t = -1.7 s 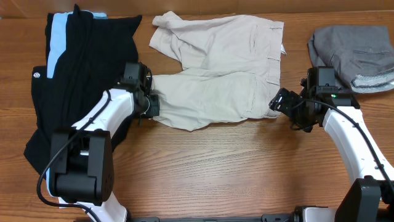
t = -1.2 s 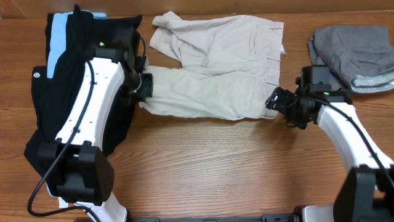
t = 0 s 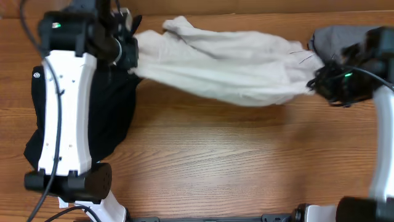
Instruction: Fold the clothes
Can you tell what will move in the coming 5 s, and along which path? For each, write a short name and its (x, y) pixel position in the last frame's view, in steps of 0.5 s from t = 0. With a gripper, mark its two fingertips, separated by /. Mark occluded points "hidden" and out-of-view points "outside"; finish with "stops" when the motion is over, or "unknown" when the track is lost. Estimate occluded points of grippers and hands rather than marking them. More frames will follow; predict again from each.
beige shorts: (227, 64) (227, 84) (228, 105) (229, 126) (233, 118) (237, 110) (239, 105) (239, 106) stops
robot's left gripper: (129, 59)/(129, 59) (96, 23)/(96, 23) (21, 96)/(21, 96) (86, 70)/(86, 70) (150, 45)/(150, 45) (159, 20)/(182, 19) (148, 44)/(166, 45) (148, 50)/(164, 52) (147, 62)/(165, 62) (136, 86)/(155, 85) (151, 73)/(168, 76)
robot's right gripper: (312, 84)/(313, 85) (350, 66)/(352, 67) (365, 118)/(367, 119) (332, 100)/(333, 101) (304, 70)/(305, 71) (289, 39)/(304, 47) (291, 51)/(312, 65) (285, 53)/(307, 67) stops

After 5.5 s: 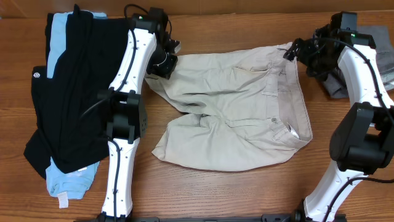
robot's left gripper: (165, 77)/(170, 78) (157, 81)/(170, 84) (166, 78)/(166, 78) (165, 48)/(174, 50) (154, 62)/(180, 66) (156, 80)/(167, 82) (164, 63)/(181, 68) (167, 73)/(185, 80) (160, 73)/(171, 76) (165, 61)/(182, 67) (169, 64)/(185, 71)

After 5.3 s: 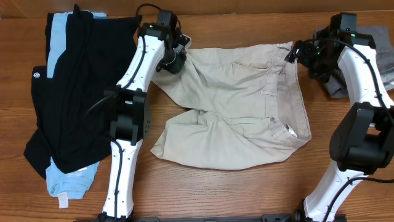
beige shorts: (236, 106) (236, 106) (236, 106) (236, 106) (233, 108) (222, 111) (219, 112) (228, 100) (237, 88) (239, 84) (238, 84)
robot's left gripper: (175, 68)/(177, 68) (168, 73)/(177, 76) (166, 83)/(166, 83) (152, 70)/(152, 70) (141, 55)/(141, 55) (146, 102)/(146, 102) (146, 100)/(147, 100) (148, 93)/(148, 93) (151, 72)/(151, 72) (130, 59)/(158, 58) (112, 44)/(148, 42)
robot's right gripper: (286, 59)/(309, 73) (286, 59)/(309, 73) (286, 59)/(308, 74) (285, 65)/(308, 80) (281, 66)/(303, 81) (275, 48)/(298, 59) (249, 51)/(269, 56) (253, 47)/(253, 47) (300, 25)/(300, 25) (303, 28)/(320, 44) (348, 31)/(376, 51)

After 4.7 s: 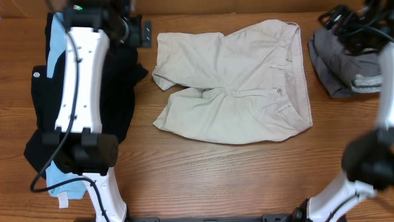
beige shorts: (238, 84) (238, 84) (238, 84) (238, 84) (238, 83) (237, 82) (234, 82) (229, 92) (233, 111) (236, 105) (236, 97)
robot's left gripper: (116, 39)/(148, 37) (117, 47)/(152, 45) (129, 99)/(163, 97) (147, 138)/(173, 132) (161, 125)/(169, 123) (165, 124)/(165, 124) (160, 116)/(160, 116) (152, 125)/(152, 125) (150, 137)/(150, 137) (154, 83)/(156, 83) (161, 63)/(162, 63)
robot's right gripper: (324, 16)/(343, 35) (344, 55)/(373, 77) (331, 100)/(361, 124) (300, 116)/(320, 139) (295, 122)/(310, 141) (272, 129)/(287, 143) (278, 137)/(279, 137) (290, 139)/(290, 139) (308, 143)/(308, 143) (296, 99)/(296, 99) (286, 72)/(286, 72)

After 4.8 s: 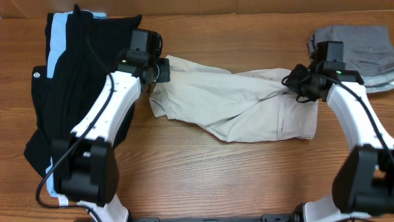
beige shorts: (235, 101) (238, 93) (238, 93) (238, 93) (238, 92) (231, 86) (228, 85) stops
robot's left gripper: (157, 70)/(162, 70) (158, 63)/(179, 62) (180, 100)/(199, 111) (176, 109)/(189, 118) (179, 109)/(179, 109) (166, 43)/(166, 43) (150, 57)/(178, 65) (153, 56)/(180, 66) (167, 78)/(175, 82) (160, 92)/(160, 92) (132, 113)/(156, 115)
robot's right gripper: (290, 81)/(290, 81) (277, 51)/(297, 64) (271, 72)/(292, 86) (271, 74)/(292, 87) (271, 74)/(292, 88) (271, 75)/(292, 89) (270, 76)/(292, 90) (270, 77)/(292, 90) (270, 77)/(292, 91) stops

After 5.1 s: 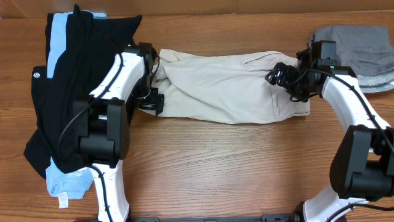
beige shorts: (227, 87) (227, 87) (227, 87) (227, 87) (225, 85) (223, 85) (230, 90) (233, 94) (223, 94) (229, 98) (236, 103)
robot's left gripper: (128, 113)/(156, 114) (139, 75)/(168, 77) (174, 87)/(181, 89) (176, 86)/(178, 86) (177, 85)/(178, 85) (177, 86)/(177, 86) (176, 97)/(176, 97) (181, 99)/(181, 99) (189, 99)/(189, 99) (182, 93)/(182, 93) (178, 74)/(178, 74)
robot's right gripper: (266, 77)/(287, 89) (271, 74)/(293, 84) (280, 75)/(299, 85) (285, 76)/(305, 87) (280, 82)/(299, 94) (275, 86)/(276, 86) (300, 94)/(300, 95) (296, 86)/(296, 86) (240, 78)/(240, 78) (242, 81)/(243, 82) (287, 96)/(288, 96)

